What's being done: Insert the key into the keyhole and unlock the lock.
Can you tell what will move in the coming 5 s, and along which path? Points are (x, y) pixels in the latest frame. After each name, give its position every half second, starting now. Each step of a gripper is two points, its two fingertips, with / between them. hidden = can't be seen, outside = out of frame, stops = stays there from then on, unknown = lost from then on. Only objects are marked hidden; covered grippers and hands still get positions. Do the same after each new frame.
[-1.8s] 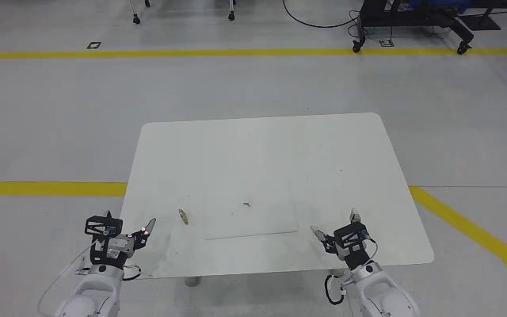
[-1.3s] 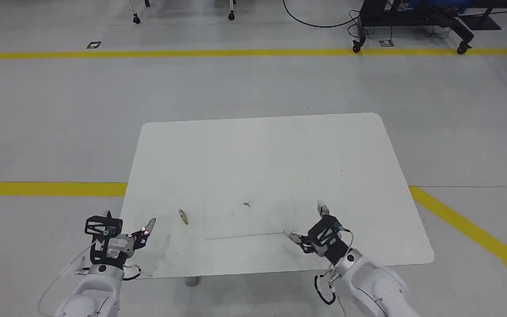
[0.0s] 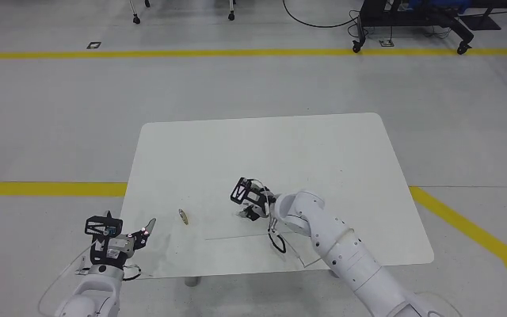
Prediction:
small silver key: hidden hidden (250, 189) (279, 195) (279, 195) (279, 195) (279, 191) (280, 187) (282, 183) (290, 185) (291, 187)
robot's left gripper: (106, 214)/(158, 221) (106, 214)/(158, 222) (106, 214)/(158, 221) (106, 214)/(158, 221) (106, 214)/(158, 222) (106, 214)/(158, 221) (134, 199)/(180, 214) (220, 182)/(233, 207) (234, 190)/(243, 220) (271, 181)/(276, 194) (285, 181)/(289, 187)
robot's right gripper: (237, 218)/(254, 185) (243, 203)/(243, 202) (247, 189)/(247, 189) (280, 191)/(280, 191) (280, 191)/(280, 191) (280, 191)/(280, 191) (288, 176)/(288, 176) (284, 175)/(284, 175) (280, 178)/(280, 178) (292, 178)/(292, 178) (290, 182)/(290, 182)

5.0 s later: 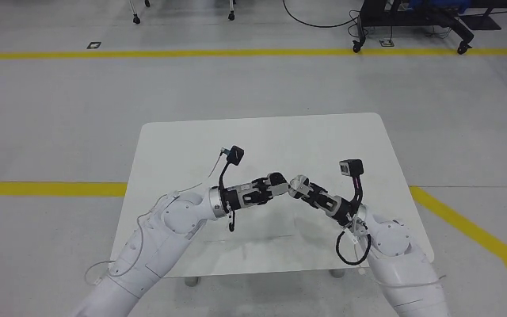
small silver key: (291, 187) (292, 187) (292, 185) (287, 187) (282, 199) (277, 212) (279, 212) (281, 212) (281, 213) (281, 215) (281, 218)
robot's left gripper: (285, 181)/(289, 187) (290, 185)/(290, 185) (286, 183)/(291, 191) (288, 186)/(288, 187) (276, 190)/(276, 190) (273, 214)/(273, 214) (279, 214)/(279, 214) (279, 215)/(279, 215) (277, 214)/(277, 214) (276, 216)/(277, 216) (277, 219)/(277, 219)
robot's right gripper: (290, 182)/(290, 182) (291, 182)/(291, 182) (291, 179)/(291, 179) (290, 177)/(290, 177) (302, 178)/(298, 178) (293, 201)/(289, 201) (282, 214)/(280, 214) (282, 211)/(282, 211) (282, 213)/(282, 213) stops

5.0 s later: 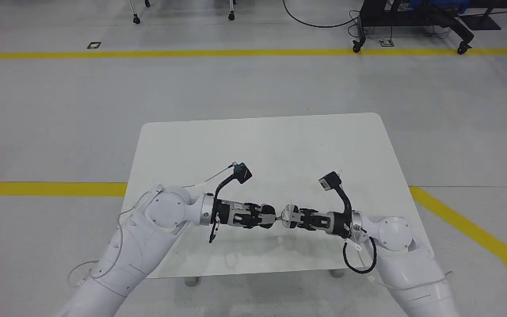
small silver key: (281, 218) (282, 216) (302, 195) (311, 185) (311, 185) (311, 185) (311, 185) (311, 185) (311, 185) (305, 180) (289, 164)
brass padlock: hidden hidden (183, 216) (183, 216) (183, 216) (183, 216) (183, 216) (184, 217) (198, 195) (221, 180) (250, 180)
robot's left gripper: (277, 219)/(277, 219) (275, 216)/(278, 220) (213, 203)/(229, 227) (159, 222)/(197, 221) (172, 217)/(195, 211) (173, 217)/(190, 213) (175, 215)/(186, 212) (182, 215)/(182, 215) (193, 194)/(194, 194) (221, 180)/(221, 180) (251, 179)/(251, 179)
robot's right gripper: (281, 215)/(281, 215) (281, 218)/(281, 218) (316, 186)/(316, 186) (316, 186)/(316, 186) (316, 186)/(316, 186) (316, 186)/(316, 186) (316, 186)/(316, 186) (316, 186)/(316, 186) (316, 186)/(316, 186) (316, 186)/(316, 186) (289, 159)/(289, 160)

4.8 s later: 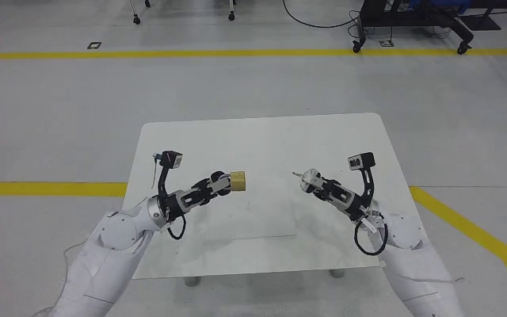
small silver key: (299, 175) (278, 155) (274, 164) (273, 181) (278, 183) (281, 184) (277, 178) (272, 176) (268, 176) stops
brass padlock: (234, 181) (267, 179) (267, 180) (261, 184) (252, 183) (245, 179) (249, 167) (252, 164) stops
robot's left gripper: (230, 179)/(229, 179) (260, 173)/(260, 173) (265, 172)/(265, 172) (270, 177)/(270, 177) (259, 177)/(259, 177) (252, 171)/(251, 171) (254, 161)/(254, 161) (257, 154)/(257, 154) (257, 157)/(257, 157) (258, 157)/(258, 157) (254, 154)/(254, 154)
robot's right gripper: (303, 175)/(303, 175) (283, 153)/(283, 153) (277, 162)/(277, 163) (271, 179)/(271, 179) (295, 172)/(295, 172) (286, 186)/(286, 186) (282, 180)/(281, 180) (276, 176)/(276, 176) (271, 178)/(271, 178) stops

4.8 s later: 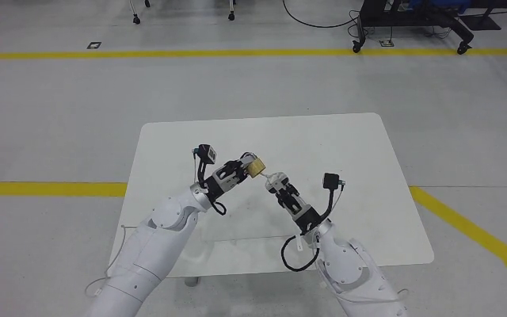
brass padlock: (253, 166) (254, 162) (255, 158) (256, 155) (258, 156) (259, 158) (260, 159) (260, 161) (256, 161) (254, 160) (259, 162)
robot's left gripper: (256, 156)/(256, 156) (255, 155)/(255, 154) (249, 145)/(249, 144) (257, 147)/(257, 147) (258, 149)/(258, 149) (259, 150)/(259, 150) (260, 151)/(260, 151) (263, 154)/(263, 154) (256, 153)/(255, 152) (256, 152)/(256, 152) (261, 153)/(261, 153)
robot's right gripper: (270, 175)/(270, 175) (264, 179)/(264, 179) (271, 174)/(271, 174) (270, 172)/(270, 172) (271, 171)/(271, 171) (273, 169)/(273, 169) (272, 169)/(272, 169) (270, 169)/(271, 169) (275, 167)/(289, 171) (270, 171)/(277, 180) (269, 173)/(267, 180)

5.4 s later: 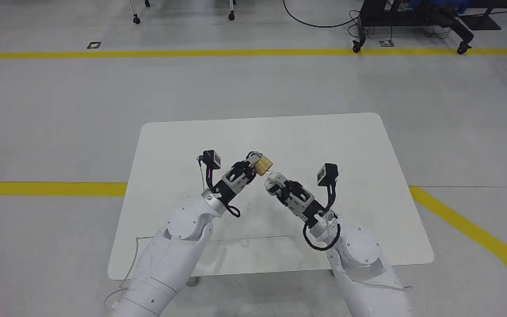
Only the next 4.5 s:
small silver key: (268, 171) (270, 173) (271, 175) (273, 178) (276, 178) (267, 192) (256, 211) (252, 223) stops
brass padlock: (261, 163) (261, 166) (262, 169) (263, 171) (265, 172) (258, 185) (250, 202) (251, 211) stops
robot's left gripper: (262, 154)/(262, 154) (262, 155)/(262, 155) (264, 159)/(264, 159) (260, 159)/(260, 159) (260, 163)/(260, 163) (256, 167)/(256, 167) (249, 193)/(249, 193) (236, 199)/(252, 203) (165, 169)/(197, 171) (131, 169)/(168, 165)
robot's right gripper: (270, 173)/(269, 176) (267, 174)/(267, 174) (268, 178)/(267, 179) (276, 175)/(276, 176) (317, 162)/(297, 182) (331, 167)/(306, 185) (331, 167)/(306, 185) (331, 167)/(306, 185) (331, 167)/(306, 185) (334, 171)/(324, 174)

